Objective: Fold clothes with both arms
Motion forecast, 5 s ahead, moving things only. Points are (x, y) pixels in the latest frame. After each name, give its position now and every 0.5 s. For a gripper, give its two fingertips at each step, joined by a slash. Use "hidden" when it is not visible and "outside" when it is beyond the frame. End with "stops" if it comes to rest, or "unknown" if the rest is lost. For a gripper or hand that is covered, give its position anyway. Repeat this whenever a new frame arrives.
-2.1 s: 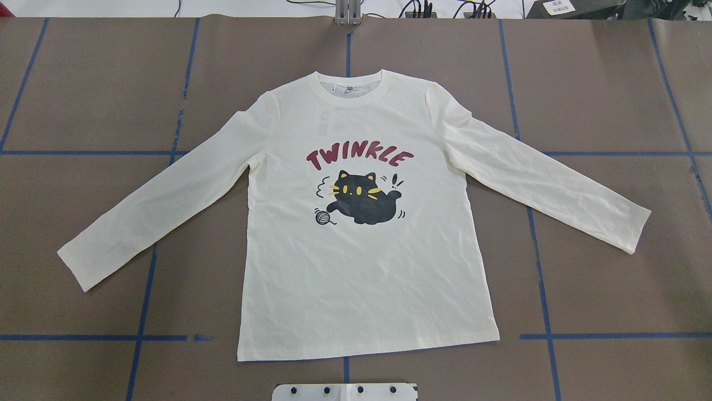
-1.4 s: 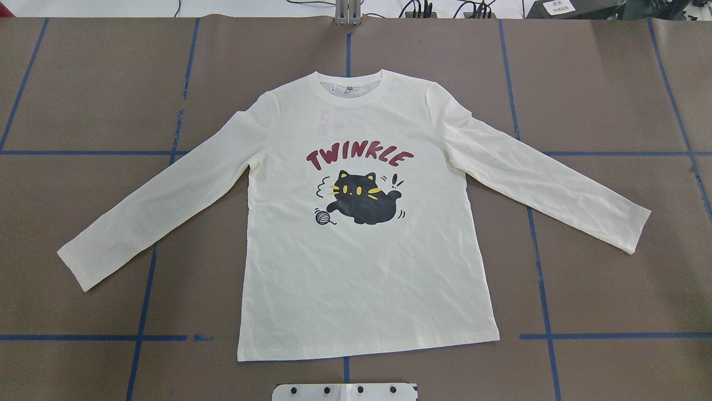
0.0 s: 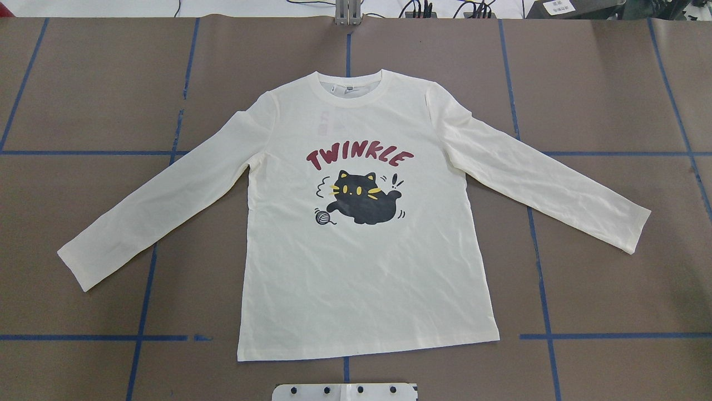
white long-sleeved cat shirt: (354, 218) (354, 218) (354, 218) (354, 218) (354, 218) (355, 218) (351, 218) (348, 217) (342, 218) (338, 219) (336, 219)
robot's right gripper: outside (664, 173)/(695, 171) (643, 197)/(663, 194) (638, 208)/(655, 206) (638, 213)/(653, 211) (640, 214)/(647, 213) (627, 200)/(628, 200) (589, 164)/(590, 164) (461, 111)/(462, 111) (341, 93)/(342, 93) (298, 120)/(299, 120)

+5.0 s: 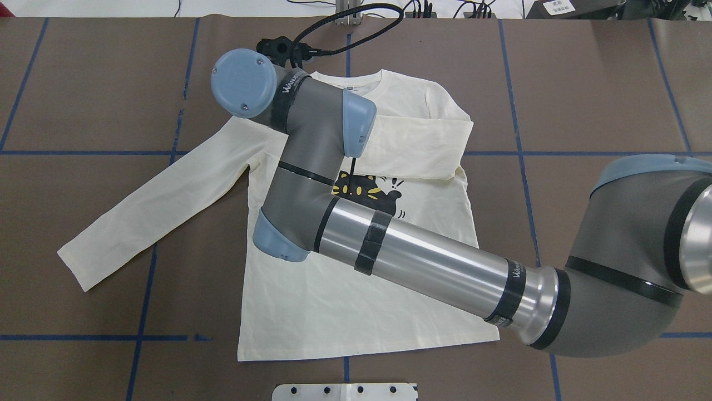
robot's left gripper: outside outside outside outside outside (2, 134)/(39, 159) (42, 202)/(78, 225) (68, 246)/(96, 267) (66, 263)/(91, 282) (71, 272)/(92, 290) (79, 277)/(87, 284)
robot's right gripper: (300, 120)/(301, 120) (281, 119)/(283, 119) (258, 107)/(286, 115) (277, 64)/(320, 75) (368, 36)/(414, 40) (504, 41)/(548, 36) (574, 65)/(616, 56) (581, 72)/(624, 63) (583, 74)/(627, 65) stops

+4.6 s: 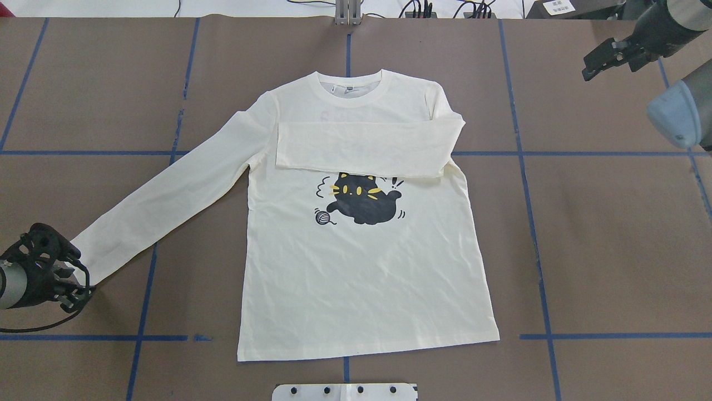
robot's left gripper: (71, 272)/(92, 290) (81, 278)/(86, 282) (88, 271)/(88, 271) (93, 246)/(93, 247) (73, 242)/(94, 257) (63, 241)/(93, 261) (59, 245)/(88, 267) (65, 252)/(92, 275) (70, 257)/(93, 277) (86, 265)/(86, 266) (98, 263)/(99, 263)

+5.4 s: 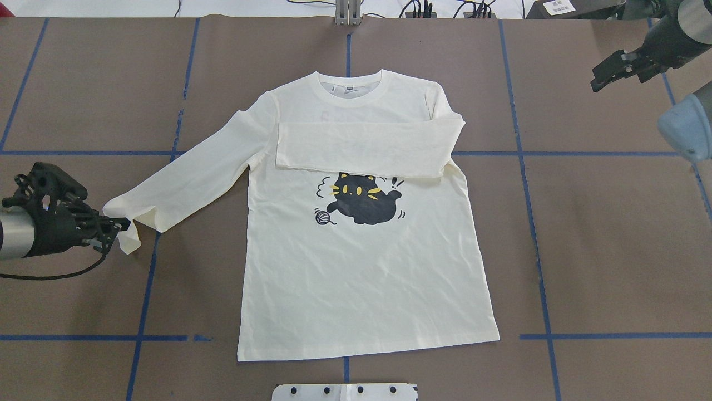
white long-sleeved cat shirt: (343, 218) (349, 217) (357, 219) (361, 220) stops
robot's left gripper: (126, 227)/(126, 227) (170, 161)/(170, 161) (251, 93)/(251, 93) (355, 93)/(355, 93) (387, 133)/(387, 134) (413, 147)/(413, 147) (420, 151)/(435, 162) (393, 137)/(430, 155) (291, 103)/(326, 118) (187, 86)/(222, 105) (154, 97)/(192, 110)
robot's right gripper: (594, 87)/(638, 79) (596, 90)/(639, 81) (596, 90)/(640, 81) (596, 90)/(640, 81) (596, 89)/(640, 81) (596, 89)/(640, 81) (596, 89)/(640, 80) (580, 90)/(623, 81) (506, 104)/(548, 95) (428, 126)/(472, 121) (384, 142)/(425, 137)

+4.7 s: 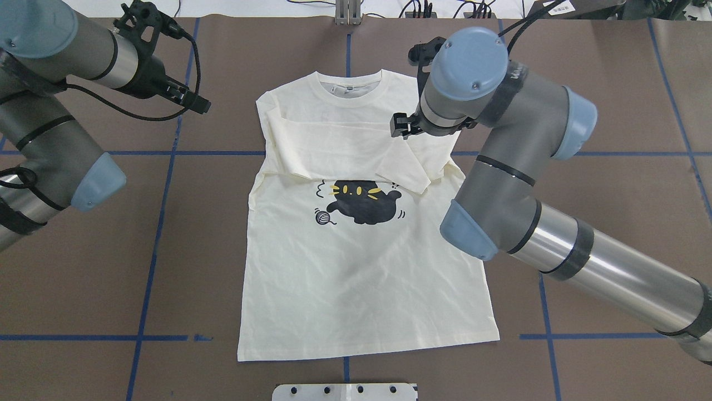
robot's left gripper: (173, 86)/(208, 107) (145, 113)/(183, 121) (144, 127)/(182, 130) stops
robot's right gripper: (406, 134)/(449, 130) (378, 146)/(417, 140) (373, 159)/(402, 153) (373, 170)/(391, 165) (374, 173)/(391, 168) (376, 176)/(391, 171) (381, 172)/(381, 172) (377, 167)/(377, 167) (368, 168)/(384, 162) (374, 169)/(387, 165) (382, 166)/(384, 166)

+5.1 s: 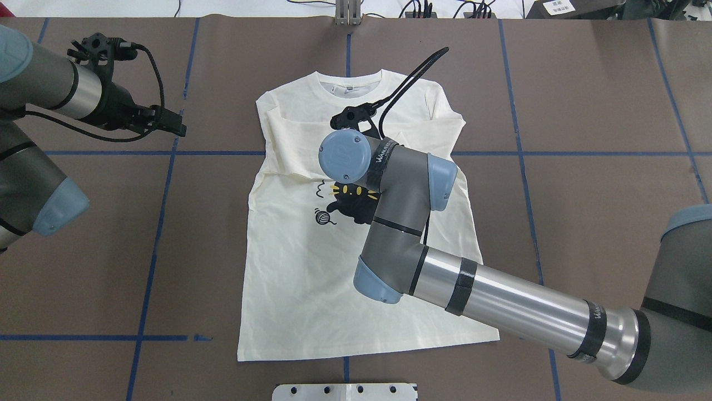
robot's left gripper: (146, 129)/(184, 132) (147, 129)/(185, 132) (148, 128)/(186, 131) (147, 128)/(185, 131) (149, 127)/(187, 130) (184, 129)/(218, 135) (207, 199)/(242, 202) (222, 295)/(259, 289) (230, 337)/(254, 331) (232, 347)/(253, 341) (235, 357)/(253, 351)
robot's right gripper: (384, 164)/(384, 163) (406, 140)/(407, 140) (442, 130)/(443, 130) (451, 125)/(452, 125) (435, 116)/(461, 105) (436, 126)/(478, 119) (432, 198)/(476, 201) (439, 260)/(480, 271) (444, 279)/(483, 292) stops

